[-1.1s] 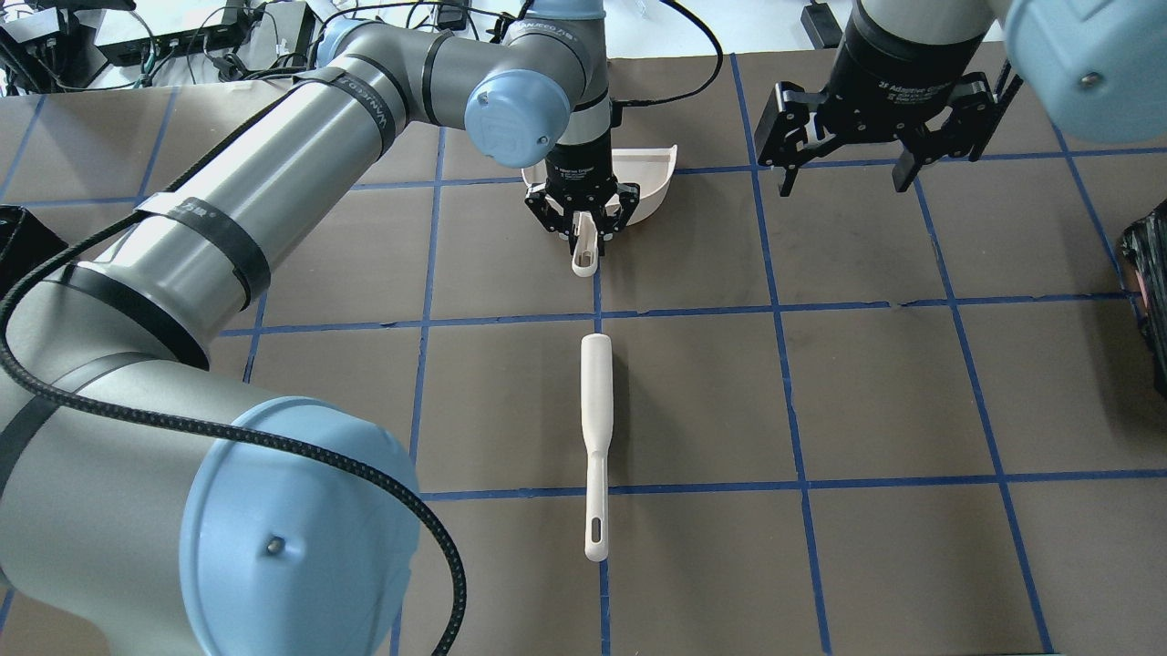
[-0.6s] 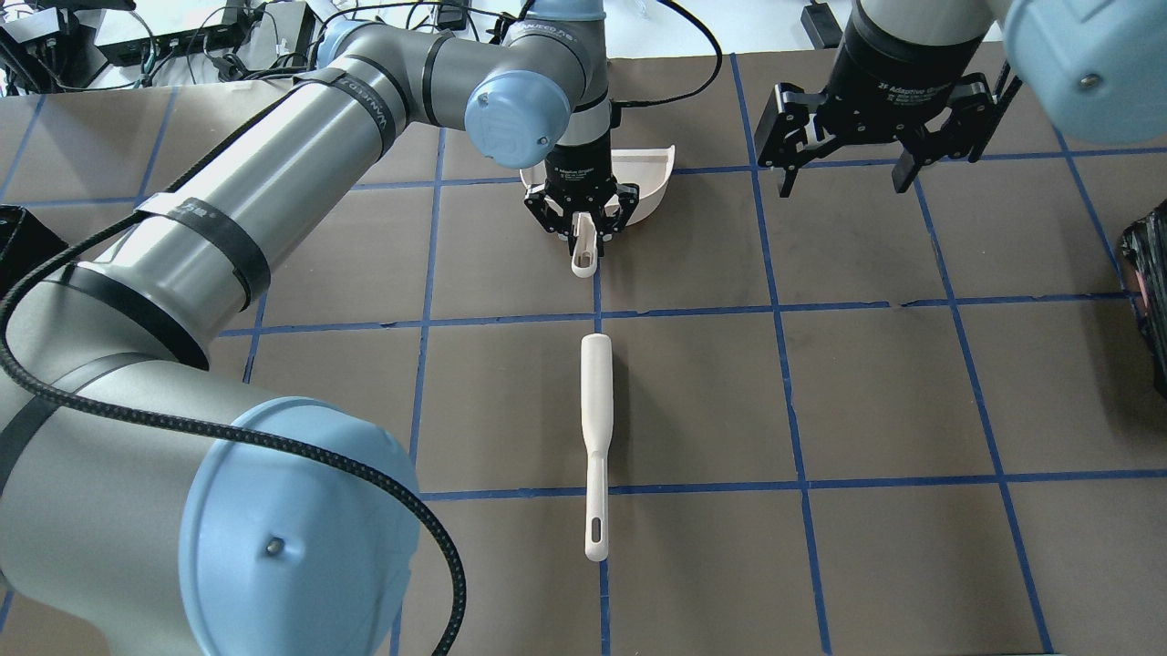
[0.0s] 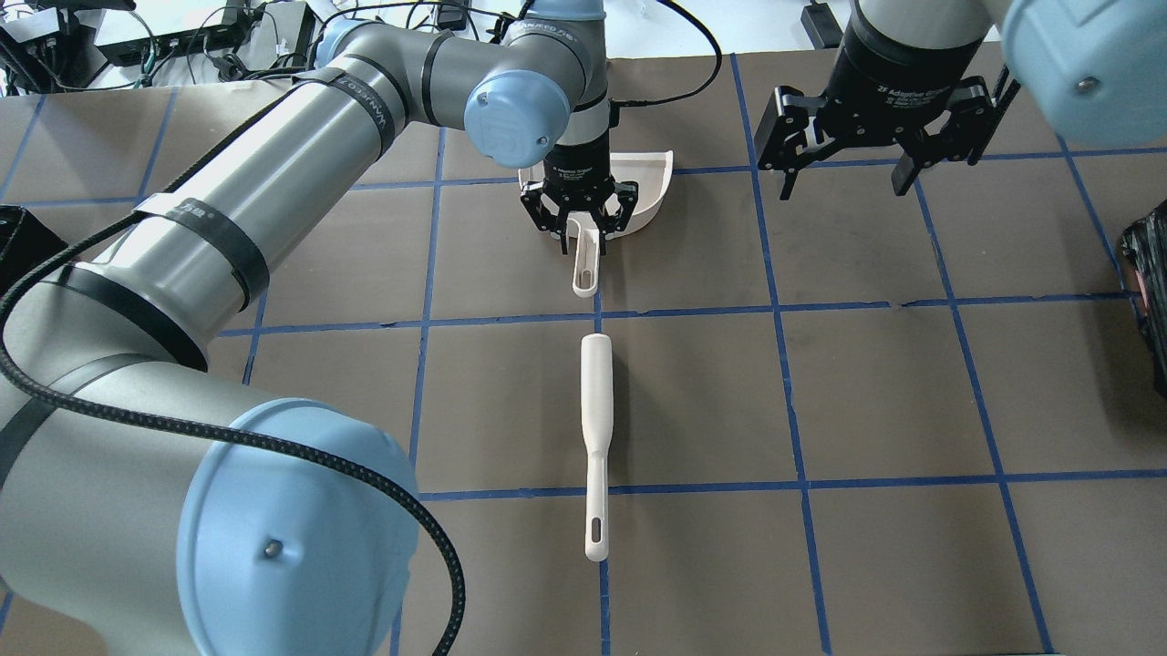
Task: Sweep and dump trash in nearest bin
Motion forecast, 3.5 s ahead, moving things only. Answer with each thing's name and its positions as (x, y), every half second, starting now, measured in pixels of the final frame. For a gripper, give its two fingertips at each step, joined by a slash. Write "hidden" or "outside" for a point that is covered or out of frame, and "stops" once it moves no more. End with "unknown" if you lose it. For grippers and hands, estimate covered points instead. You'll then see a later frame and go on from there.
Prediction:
robot's left gripper: (569, 251)/(599, 252) (554, 235)/(610, 236) (508, 196)/(581, 195) (412, 175)/(490, 173) (342, 194)/(429, 190) (292, 220)/(388, 220) (219, 236)/(317, 237) (220, 231)/(320, 231)

